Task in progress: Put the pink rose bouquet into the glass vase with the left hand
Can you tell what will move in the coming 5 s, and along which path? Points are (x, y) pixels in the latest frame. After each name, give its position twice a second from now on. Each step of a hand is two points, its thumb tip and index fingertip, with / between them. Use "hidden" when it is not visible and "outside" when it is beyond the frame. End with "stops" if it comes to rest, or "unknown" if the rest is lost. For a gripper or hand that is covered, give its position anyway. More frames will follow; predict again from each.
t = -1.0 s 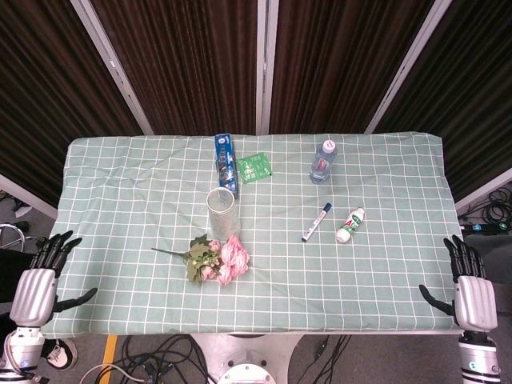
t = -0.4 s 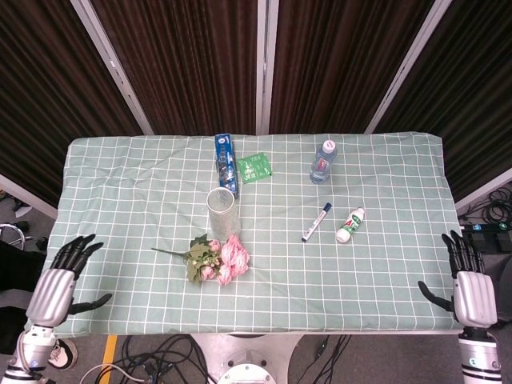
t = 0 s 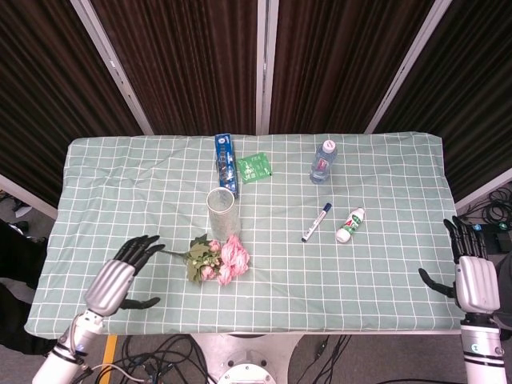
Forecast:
pink rose bouquet: (214, 259) (214, 259) (214, 259) (216, 260) (214, 263) (207, 272) (187, 271) (142, 234) (100, 173) (127, 146) (177, 144)
left robot hand: (159, 299)/(165, 246) (204, 296)/(217, 244) (218, 288)/(231, 239) (224, 289)/(238, 243) (222, 291)/(237, 246) (216, 289)/(228, 252) (199, 281)/(209, 246) (153, 246)/(156, 206) (103, 197)/(79, 139) (131, 155)/(107, 119) (179, 147)/(160, 119)
right robot hand: (420, 269)/(445, 219) (419, 268)/(444, 218) (418, 270)/(442, 220) (418, 272)/(442, 222) (418, 272)/(443, 222) (418, 273)/(442, 223) (420, 274)/(443, 224) (417, 278)/(438, 229) (414, 279)/(435, 230) (416, 279)/(437, 230) (416, 283)/(435, 235)

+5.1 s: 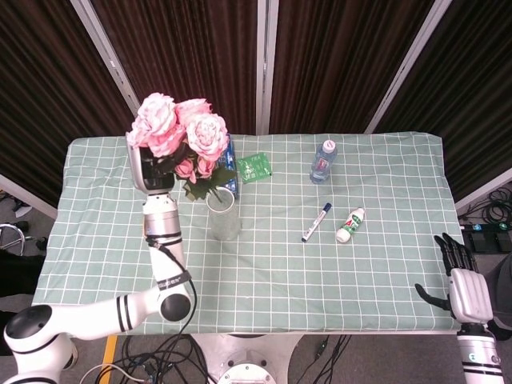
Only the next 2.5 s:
pink rose bouquet: (185, 144) (197, 155) (202, 161) (214, 165) (224, 174) (224, 174)
left robot hand: (186, 146)/(167, 120) (200, 154)/(182, 131) (206, 159)/(189, 133) (219, 167)/(200, 125) (199, 177)/(174, 136) (162, 194)/(124, 153)
right robot hand: (416, 284)/(434, 236) (419, 284)/(440, 236) (404, 287)/(418, 238) (402, 287)/(416, 239) (400, 287)/(414, 239) (391, 284)/(402, 236)

